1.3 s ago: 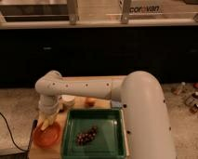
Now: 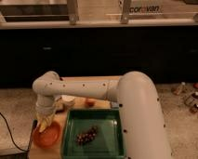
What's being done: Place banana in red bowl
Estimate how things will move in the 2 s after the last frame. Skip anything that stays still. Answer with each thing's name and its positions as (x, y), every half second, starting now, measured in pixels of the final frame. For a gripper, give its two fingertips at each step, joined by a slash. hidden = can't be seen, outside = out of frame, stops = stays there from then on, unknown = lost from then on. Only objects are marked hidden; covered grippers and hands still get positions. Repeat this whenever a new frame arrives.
yellow banana: (45, 124) (45, 125) (44, 126) (43, 128) (47, 133)
robot's right gripper: (44, 123)/(42, 123) (44, 124)/(42, 123) (46, 126)/(39, 124) (51, 129)/(31, 126) (51, 130)/(27, 127)

